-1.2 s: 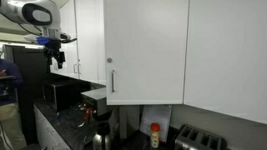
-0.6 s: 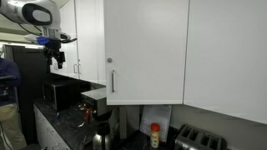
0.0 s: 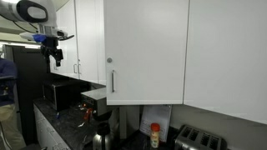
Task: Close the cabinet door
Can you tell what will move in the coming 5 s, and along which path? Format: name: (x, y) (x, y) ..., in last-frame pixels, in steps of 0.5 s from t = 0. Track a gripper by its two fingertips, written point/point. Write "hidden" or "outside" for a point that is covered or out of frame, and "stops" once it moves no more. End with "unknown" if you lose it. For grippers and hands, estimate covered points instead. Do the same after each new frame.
gripper: (59, 66)/(49, 63) (54, 57)/(44, 57) (62, 46)/(56, 50) (67, 37)/(64, 45) (70, 38)/(69, 46) (76, 42)/(75, 49) (76, 41)/(75, 49) (82, 44)/(81, 51) (93, 51)/(90, 56) (100, 53)/(96, 57) (107, 53)/(101, 58)

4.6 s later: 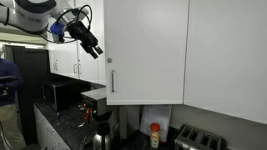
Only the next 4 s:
white cabinet door: (145, 52) (145, 52) (146, 51) (147, 51) (150, 50) (152, 49) (154, 49) (157, 48) (158, 48)
gripper: (102, 53)/(97, 58) (108, 53)/(102, 58) (113, 54)/(106, 59) (117, 56)/(109, 60) (120, 58)/(111, 62) (123, 57)/(113, 62) (127, 55)/(117, 60) (132, 57)/(123, 62) (133, 57)/(124, 62)

